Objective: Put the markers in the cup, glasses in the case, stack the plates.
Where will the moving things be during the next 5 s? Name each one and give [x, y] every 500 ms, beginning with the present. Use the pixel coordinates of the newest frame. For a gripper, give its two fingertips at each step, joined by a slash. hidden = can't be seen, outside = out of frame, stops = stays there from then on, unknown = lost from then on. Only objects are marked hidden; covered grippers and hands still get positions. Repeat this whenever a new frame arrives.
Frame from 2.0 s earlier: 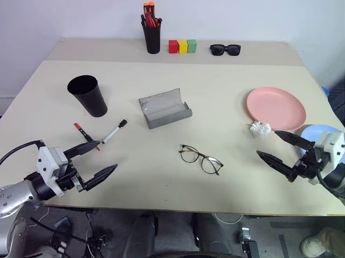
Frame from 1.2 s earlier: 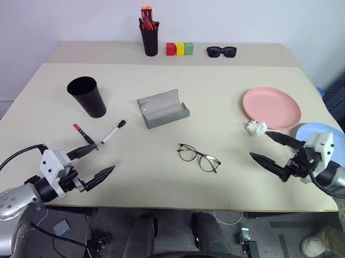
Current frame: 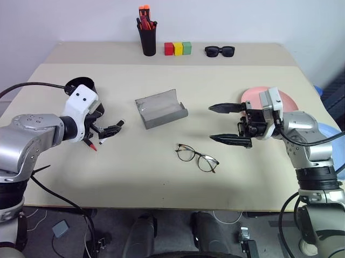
white marker with black cap: [113, 132] [113, 132] [118, 130] [136, 122] [94, 54] [73, 58] [70, 73] hidden hidden [86, 101] [86, 101]
left gripper: [102, 113]/[121, 128] [104, 115]/[121, 130] [112, 119]/[125, 131] [133, 120]/[138, 124] [93, 54]/[97, 55] [71, 56]/[75, 57] [68, 71]/[72, 71] [54, 78]/[85, 76] [38, 68]/[76, 63] [32, 117]/[64, 117] [44, 125]/[74, 121]
right gripper: [208, 108]/[209, 137] [206, 110]/[206, 139] [204, 112]/[203, 142] [203, 113]/[202, 142] [195, 95]/[190, 122] [186, 89]/[181, 116] [184, 89]/[180, 115] [186, 90]/[181, 116] [187, 90]/[182, 117] [186, 92]/[181, 117] [183, 100]/[181, 126]

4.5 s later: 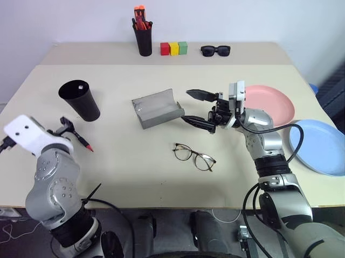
black marker with red cap: [81, 138] hidden hidden hidden hidden hidden hidden [111, 94] [82, 38] [74, 48] [66, 58]
left gripper: [31, 117]/[63, 117] [44, 125]/[73, 121] [57, 133]/[83, 125] [74, 140]/[97, 127] [71, 145]/[92, 130] [76, 140]/[84, 135] [97, 137]/[101, 134] [108, 92]/[113, 92] [79, 35]/[84, 34] [70, 45]/[75, 44] [62, 55]/[67, 54]
right gripper: [186, 91]/[181, 117] [183, 100]/[181, 126] [180, 108]/[181, 135] [177, 114]/[180, 141] [176, 112]/[178, 139] [177, 112]/[178, 140] [178, 112]/[179, 139] [179, 111]/[179, 138] [179, 110]/[177, 136] [178, 109]/[176, 135] [177, 108]/[175, 134]

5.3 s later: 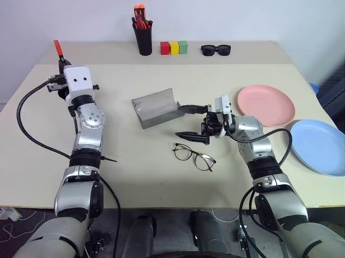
black marker with red cap: [65, 63] [67, 66] hidden hidden [86, 98] stops
gray glasses case: [158, 110] [158, 110] [158, 110] [159, 109] [159, 109] [158, 110] [158, 110] [165, 113] [170, 119] [170, 121] [170, 121]
left gripper: [60, 60]/[65, 59] [62, 63]/[68, 62] [59, 67]/[73, 65] [73, 64]/[102, 61] [118, 83]/[140, 91] [146, 104]/[157, 124] [151, 118]/[157, 127] [157, 123]/[160, 127] [161, 132]/[164, 136] [161, 130]/[164, 143] [161, 119]/[166, 141]
right gripper: [177, 108]/[175, 134] [179, 101]/[174, 125] [180, 97]/[174, 120] [185, 95]/[178, 118] [202, 100]/[193, 122] [215, 106]/[202, 127] [218, 109]/[204, 128] [219, 107]/[205, 127] [218, 111]/[204, 131] [218, 114]/[205, 135] [220, 117]/[209, 139]

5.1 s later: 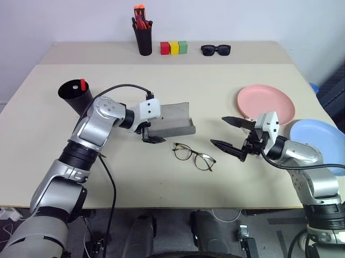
left gripper: [161, 116]/[166, 140] [154, 129]/[158, 156] [151, 138]/[152, 167] [150, 140]/[151, 169] [152, 136]/[156, 165] [151, 136]/[158, 165] [141, 145]/[149, 175] [139, 153]/[145, 184] [139, 156]/[145, 187] [141, 156]/[147, 187] [142, 156]/[149, 186]
right gripper: [221, 118]/[210, 140] [225, 129]/[220, 152] [204, 140]/[205, 163] [193, 145]/[197, 166] [191, 146]/[195, 166] [191, 146]/[194, 167] [194, 148]/[196, 169] [195, 150]/[196, 170] [192, 150]/[193, 171] [191, 151]/[191, 172] [188, 156]/[188, 165]

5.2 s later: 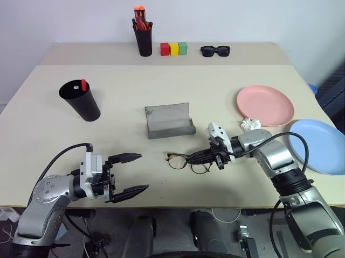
thin-framed eyeglasses: [189, 163] [188, 134] [175, 110] [166, 112] [164, 117] [170, 121] [172, 127] stops
left gripper: [142, 155]/[149, 185] [141, 148]/[151, 175] [137, 137]/[152, 160] [133, 138]/[150, 160] [129, 140]/[148, 163] [130, 140]/[148, 162] [129, 136]/[148, 157] [125, 118]/[143, 133] [128, 98]/[130, 101] [140, 87]/[142, 90] [142, 98]/[144, 101]
right gripper: [187, 158]/[187, 162] [187, 131]/[187, 135] [174, 109]/[174, 113] [165, 112]/[165, 115] [162, 117]/[162, 119] [168, 119]/[169, 123] [172, 116]/[173, 129] [186, 102]/[181, 125] [232, 123]/[219, 142] [251, 135]/[233, 153] [252, 130]/[232, 147]

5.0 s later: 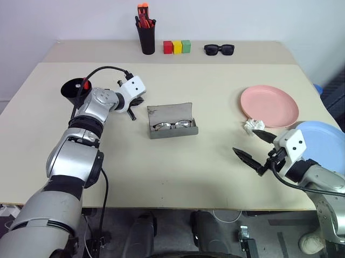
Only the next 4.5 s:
gray glasses case: [172, 121] [181, 132] [182, 133] [185, 136] [187, 140] [189, 141] [188, 141] [188, 141] [190, 141] [192, 141]
thin-framed eyeglasses: [172, 125] [183, 138] [185, 140] [186, 140] [186, 140] hidden hidden hidden hidden hidden
left gripper: [142, 98]/[144, 101] [155, 118]/[157, 120] [159, 118]/[161, 121] [167, 124]/[168, 127] [176, 133]/[176, 137] [185, 144]/[185, 148] [183, 142]/[184, 145] [186, 135]/[187, 137] [206, 130]/[206, 133] [213, 130]/[211, 151]
right gripper: [252, 130]/[232, 147] [252, 131]/[233, 148] [251, 132]/[233, 149] [251, 132]/[233, 149] [253, 133]/[235, 150] [261, 141]/[242, 158] [267, 142]/[250, 162] [262, 144]/[246, 167] [297, 151]/[274, 163] [311, 153]/[284, 160]

